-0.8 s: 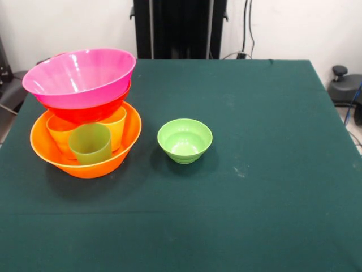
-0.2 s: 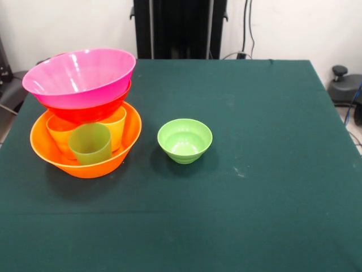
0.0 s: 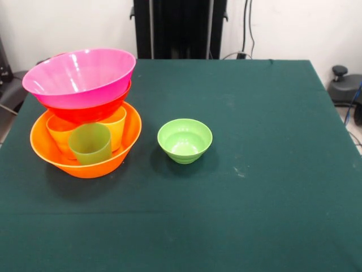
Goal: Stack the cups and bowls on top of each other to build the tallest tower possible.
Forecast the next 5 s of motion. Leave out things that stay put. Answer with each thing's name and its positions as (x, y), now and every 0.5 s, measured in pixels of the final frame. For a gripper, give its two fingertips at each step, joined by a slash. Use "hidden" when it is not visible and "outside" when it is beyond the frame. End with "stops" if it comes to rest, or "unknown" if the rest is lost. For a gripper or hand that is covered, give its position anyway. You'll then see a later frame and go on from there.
purple bowl: hidden hidden hidden hidden (5, 0) (13, 2) (22, 4) (29, 5) (35, 6) (48, 11) (60, 15)

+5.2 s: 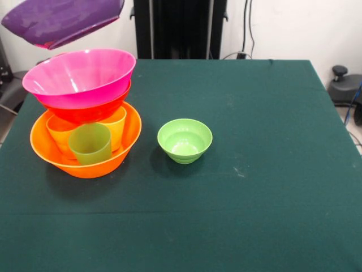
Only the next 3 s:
purple bowl: (64, 17) (70, 20) (59, 16) (56, 20) (59, 30) (60, 37) (63, 43)
gripper: outside outside outside outside (107, 9)/(107, 9) (107, 19)/(107, 19) (110, 27)/(110, 27)

